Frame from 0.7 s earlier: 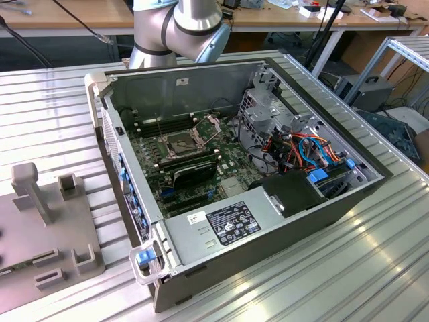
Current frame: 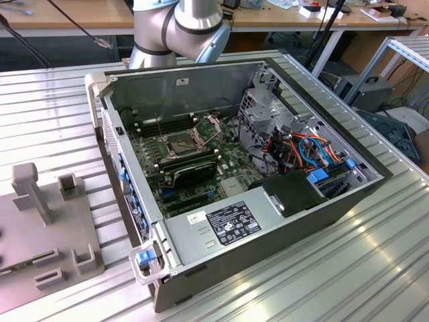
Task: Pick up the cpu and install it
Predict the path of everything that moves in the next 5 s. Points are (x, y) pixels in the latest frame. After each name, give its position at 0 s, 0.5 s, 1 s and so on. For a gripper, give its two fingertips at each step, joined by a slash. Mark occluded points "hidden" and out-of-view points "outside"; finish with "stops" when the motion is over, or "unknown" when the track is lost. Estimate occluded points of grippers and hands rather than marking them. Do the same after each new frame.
square silver CPU: hidden hidden hidden hidden hidden hidden hidden hidden (19, 150) (31, 148) (44, 146)
gripper: outside outside outside outside outside (5, 153)/outside (18, 151)/outside (31, 148)/outside (43, 146)/(1, 155) (55, 144)/(14, 152) (66, 142)/(26, 150)

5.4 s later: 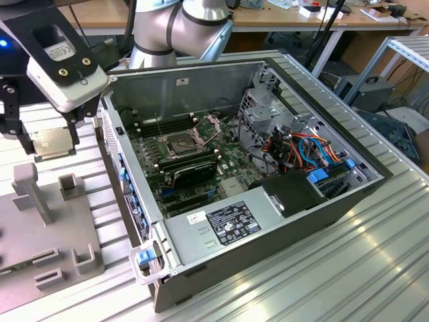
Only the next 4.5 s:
square silver CPU: (54, 144) (68, 141) (81, 139) (93, 137) (107, 134) (121, 131) (135, 129) (148, 126) (162, 123) (172, 121)
gripper: (76, 140)/(37, 148) (88, 138)/(50, 146) (100, 136)/(64, 143) (112, 134)/(78, 141) (125, 131)/(92, 138) (138, 129)/(107, 135) (152, 126)/(122, 133) (165, 123)/(136, 130) (177, 121)/(148, 127) (186, 119)/(159, 125)

